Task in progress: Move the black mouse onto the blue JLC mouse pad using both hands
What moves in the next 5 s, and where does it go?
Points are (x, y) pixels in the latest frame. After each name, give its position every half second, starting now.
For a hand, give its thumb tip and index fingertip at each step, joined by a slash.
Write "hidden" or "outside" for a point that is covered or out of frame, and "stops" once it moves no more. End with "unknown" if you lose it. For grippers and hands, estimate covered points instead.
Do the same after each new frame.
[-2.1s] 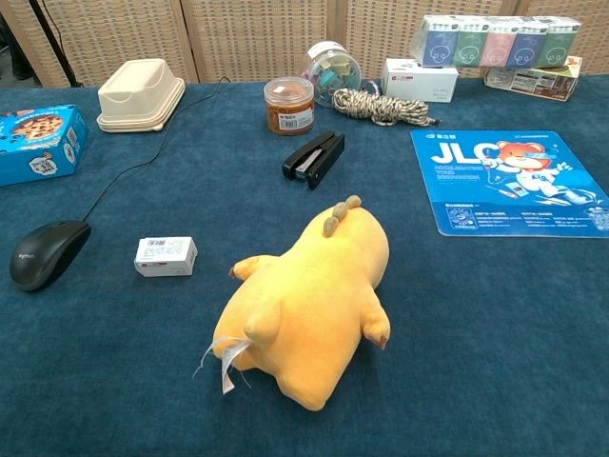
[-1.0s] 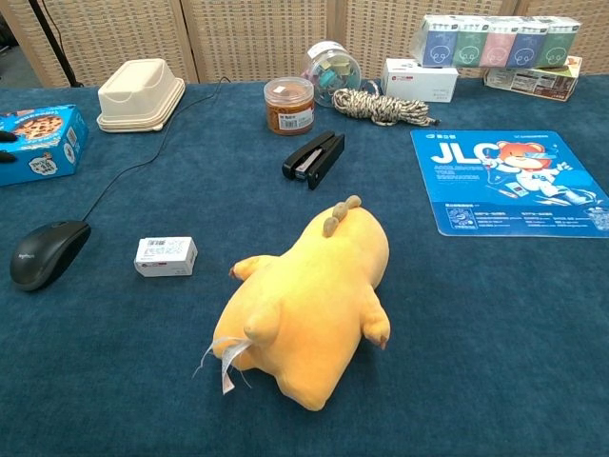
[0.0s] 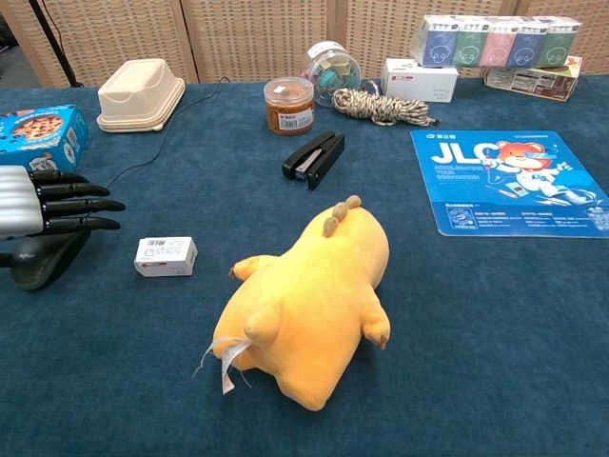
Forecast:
black wired mouse: (50, 254) (61, 245) (149, 164) (241, 173) (281, 205) (302, 210) (309, 213) stops
left robot hand: (14, 260)/(120, 226) (31, 255)/(101, 233) (121, 177)/(180, 156) (217, 183)/(274, 169) (259, 212)/(315, 202) (276, 215)/(337, 197) (269, 206)/(358, 161) (208, 163)/(281, 82) outside outside outside
right robot hand: outside outside outside outside outside outside outside outside outside (511, 169)/(462, 50) (376, 193)/(305, 100)

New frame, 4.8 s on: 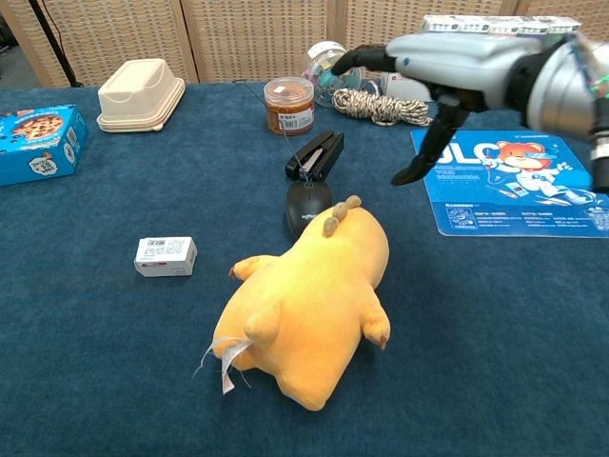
black wired mouse: (309, 213) (309, 213) (309, 213) (313, 212) (318, 206) (314, 185) (360, 129) (484, 115) (522, 150) (507, 173) (501, 174)
right robot hand: (392, 182)/(333, 71) (351, 209)/(263, 143) (355, 222)/(262, 191) (360, 225)/(288, 216) (352, 224)/(300, 222) (341, 210)/(292, 200) (384, 160)/(335, 141) (509, 147)/(461, 128) (548, 177)/(501, 160) (532, 197)/(486, 181) (526, 196)/(478, 183)

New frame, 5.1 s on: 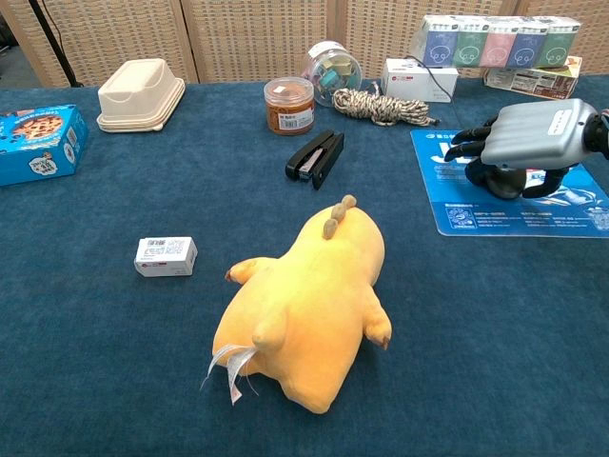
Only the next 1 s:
right robot hand: (524, 194)/(476, 182) (530, 187)/(441, 159) (607, 143)/(560, 78)

